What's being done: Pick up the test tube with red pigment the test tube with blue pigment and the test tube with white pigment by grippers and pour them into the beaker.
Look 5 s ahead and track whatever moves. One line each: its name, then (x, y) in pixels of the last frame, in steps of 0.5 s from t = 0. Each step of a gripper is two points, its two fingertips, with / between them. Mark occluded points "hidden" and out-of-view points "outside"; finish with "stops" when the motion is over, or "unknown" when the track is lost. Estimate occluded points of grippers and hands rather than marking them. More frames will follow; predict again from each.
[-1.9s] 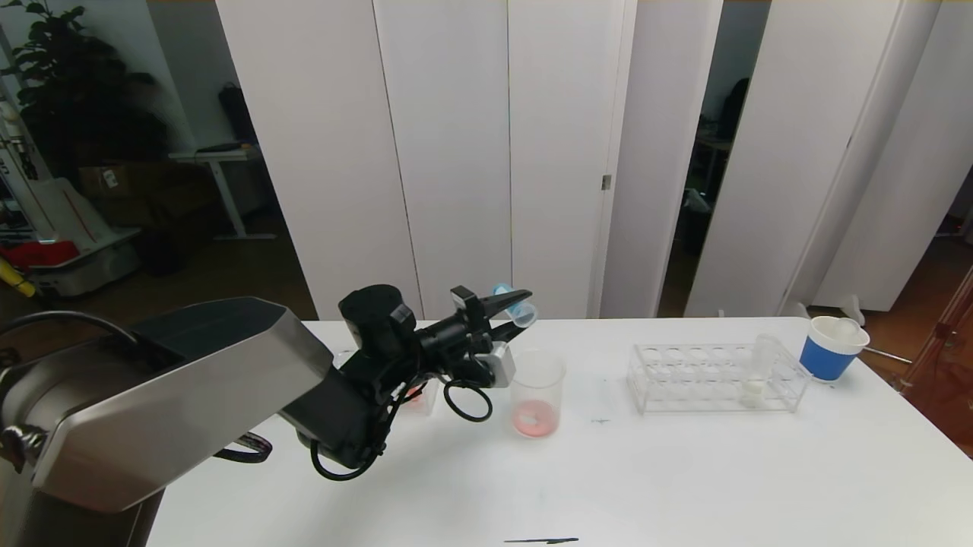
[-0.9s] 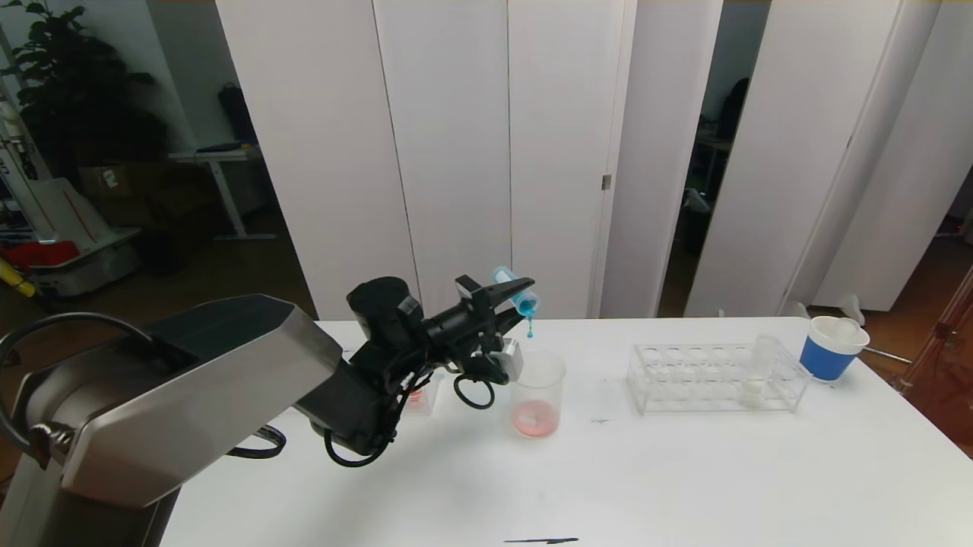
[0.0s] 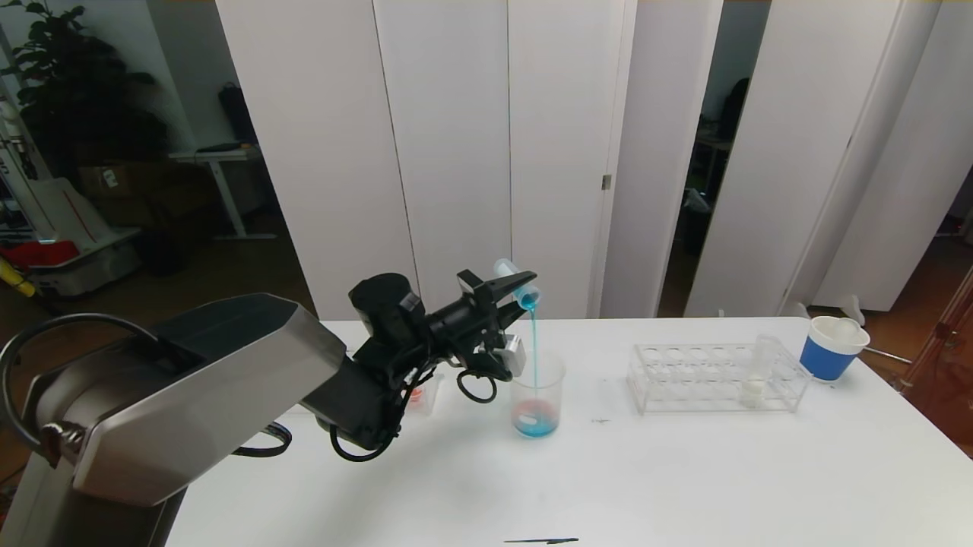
test tube with blue pigment: (517, 286) (521, 281) (521, 276) (521, 273) (521, 272) (517, 270) (501, 264) (481, 256) (415, 239) (326, 217) (251, 229)
black robot gripper: (538, 273)/(532, 304) (542, 271)/(535, 300) (543, 265)/(535, 294) (541, 262)/(535, 292) (541, 261)/(535, 292) (530, 254)/(528, 285) (499, 238)/(507, 264) (471, 234)/(490, 244) (404, 216)/(427, 214) (316, 190)/(341, 179) (241, 210)/(270, 205)

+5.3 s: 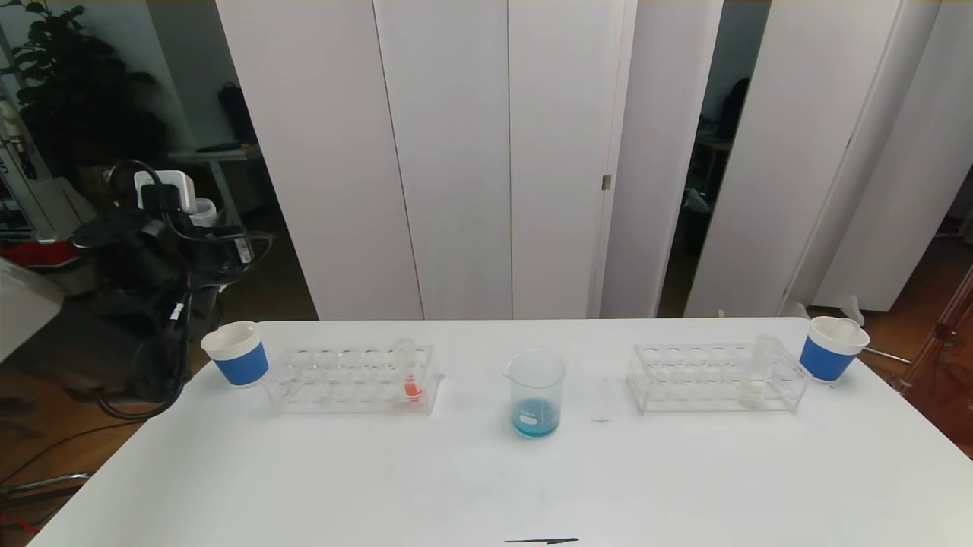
test tube with blue pigment: (213, 240) (215, 281) (220, 317) (232, 337) (240, 352) stops
black robot gripper: (204, 226)/(234, 226) (205, 267)/(233, 264) (210, 301)/(238, 297) (210, 308)/(252, 303) (202, 308)/(261, 301) (198, 300)/(257, 292) (176, 275)/(238, 266) (121, 270)/(186, 260) (0, 304)/(68, 296) outside outside

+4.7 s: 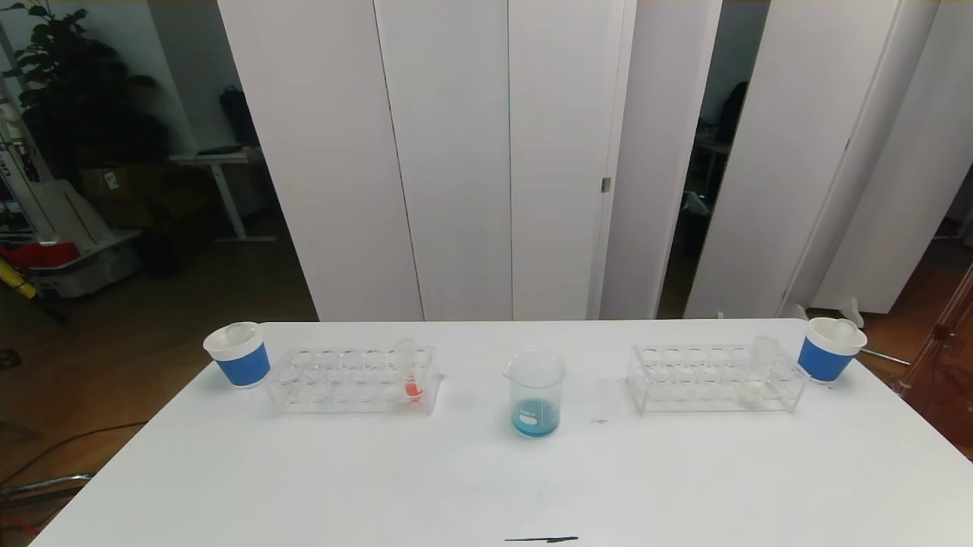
black robot gripper: outside outside outside outside outside outside outside outside (41, 281)/(158, 287) (185, 316)/(280, 323) (302, 354)/(382, 357)

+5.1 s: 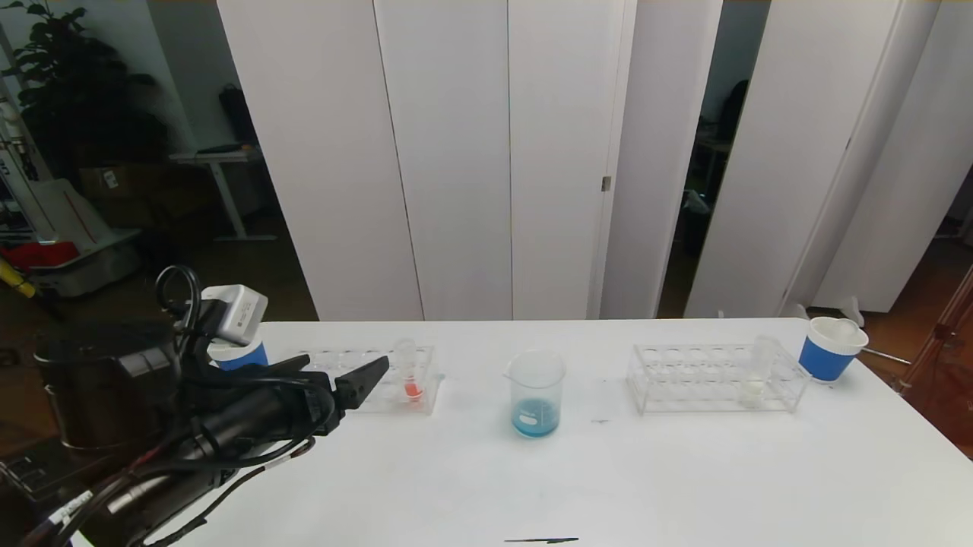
test tube with red pigment: (409, 372) (409, 372) (409, 372) (409, 372) (409, 372) (406, 367) (403, 363) (425, 332) (446, 300) (467, 281) (486, 285)
black robot gripper: (310, 357)/(389, 360) (335, 361)/(412, 360) (349, 358)/(422, 355) (360, 352)/(428, 349) (371, 348)/(432, 343) (380, 346)/(424, 339) (389, 343)/(417, 336) (413, 309)/(443, 306) (436, 274)/(469, 277) (461, 253)/(493, 262) (490, 261)/(512, 276)

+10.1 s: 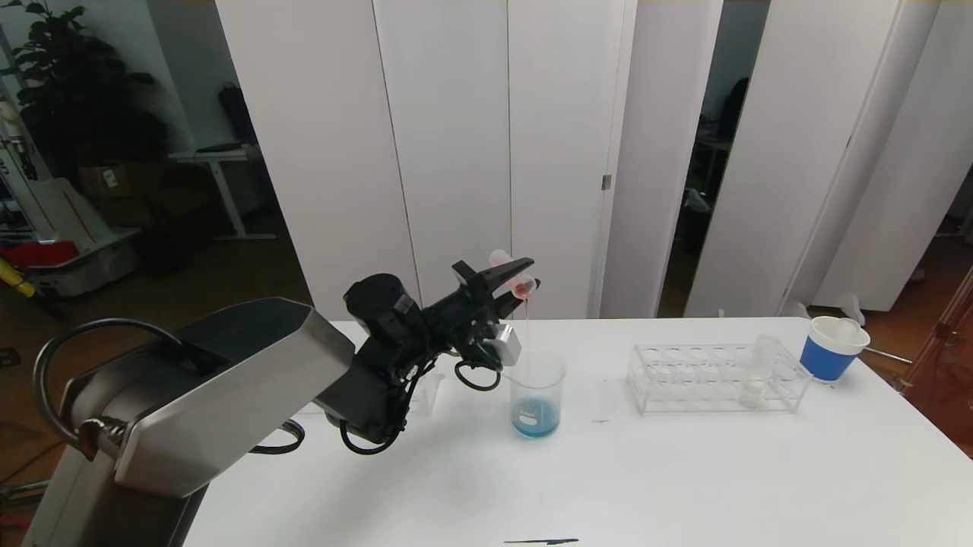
test tube with red pigment: (512, 275) (511, 274) (511, 273) (511, 273) (510, 272) (498, 264) (469, 254) (433, 262) (395, 271) (328, 262) (240, 239)
black robot gripper: (534, 260)/(540, 281) (534, 260)/(538, 281) (534, 261)/(538, 281) (534, 262)/(538, 282) (532, 260)/(536, 280) (512, 242)/(521, 264) (466, 224)/(483, 240) (423, 241)/(451, 241) (384, 251)/(414, 247) (316, 243)/(347, 236) (225, 222)/(258, 213)

